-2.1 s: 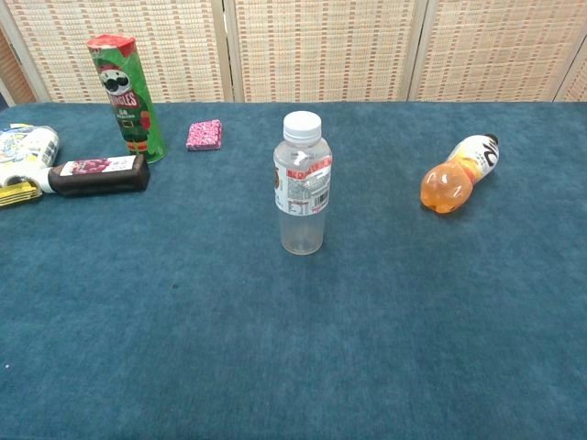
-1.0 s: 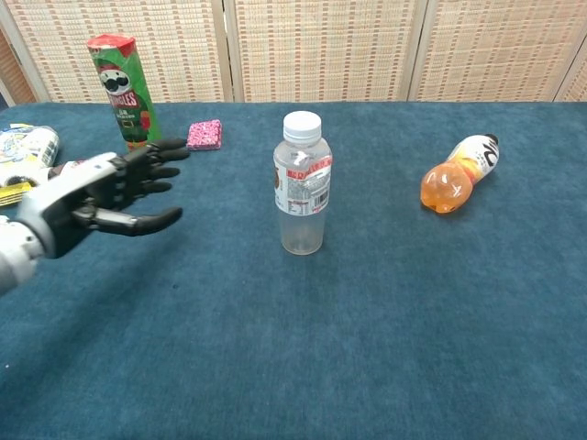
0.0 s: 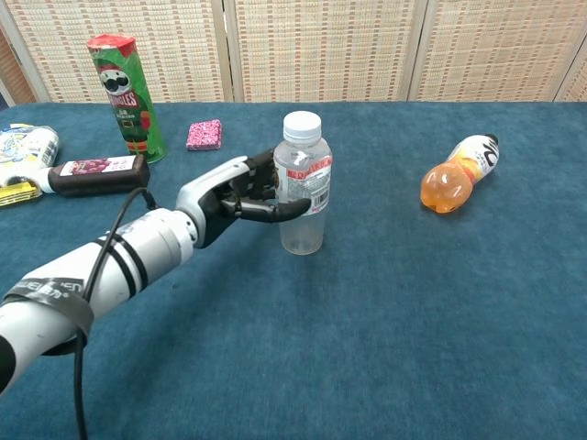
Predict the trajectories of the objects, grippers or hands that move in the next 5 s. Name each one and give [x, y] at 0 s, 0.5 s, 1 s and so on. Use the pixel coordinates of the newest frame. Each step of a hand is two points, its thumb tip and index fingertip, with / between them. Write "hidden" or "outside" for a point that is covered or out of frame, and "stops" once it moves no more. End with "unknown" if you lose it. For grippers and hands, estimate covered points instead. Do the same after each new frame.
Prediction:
clear plastic bottle: [303, 190] [311, 187] [312, 192] [317, 170] [333, 171] [335, 168] [335, 168] [339, 172] [344, 174] [345, 183] [348, 183]
white bottle cap: [302, 126] [319, 125] [322, 125] [323, 95] [348, 93] [351, 88] [345, 89] [342, 94] [352, 94] [351, 102] [355, 101]
left robot hand: [310, 203]/[299, 148] [336, 196]/[325, 147] [340, 184]/[336, 154] [348, 160]/[343, 138] [368, 162]/[360, 137] [371, 159]/[364, 136] [372, 159]/[364, 135] [378, 163]/[368, 136] [384, 166]/[375, 137] [384, 174]/[378, 145] [387, 174]/[381, 144]
right robot hand: outside outside outside [551, 69]/[541, 7] [460, 56]/[425, 43] [406, 92]/[371, 78] [394, 101]/[360, 83] [384, 105]/[349, 85] [373, 107]/[330, 83] [376, 101]/[318, 72] [412, 101]/[351, 70]

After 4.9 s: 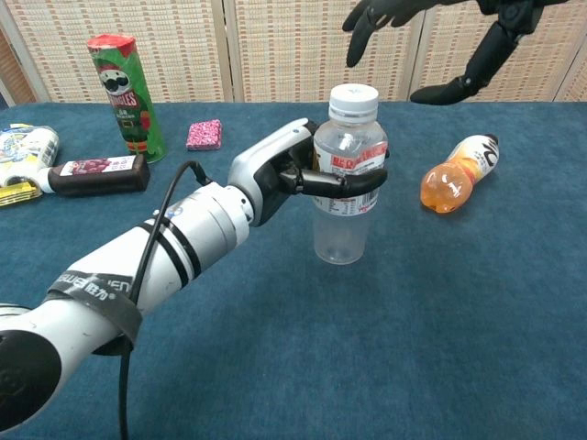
clear plastic bottle: [348, 182] [349, 183] [355, 190] [354, 194] [350, 191] [352, 193] [348, 190] [307, 180] [274, 193] [269, 193] [265, 193]
white bottle cap: [354, 101] [358, 104] [367, 111] [367, 116] [361, 113] [363, 113] [317, 385] hidden hidden hidden hidden
left robot hand: [386, 173]/[381, 144] [389, 175]/[383, 146] [395, 183]/[391, 153] [394, 188]/[390, 157] [389, 185]/[386, 155] [391, 187]/[387, 157] [386, 185]/[382, 156] [341, 171]/[337, 146] [306, 187]/[302, 161] [298, 196]/[288, 143] [273, 188]/[268, 116]
right robot hand: [411, 97]/[350, 65] [415, 118]/[353, 91] [405, 124]/[345, 98] [398, 137]/[331, 112] [426, 118]/[365, 91] [433, 129]/[372, 100] [429, 115]/[368, 89] [467, 94]/[403, 62] [478, 104]/[407, 68] [485, 110]/[405, 62] [499, 114]/[411, 50]

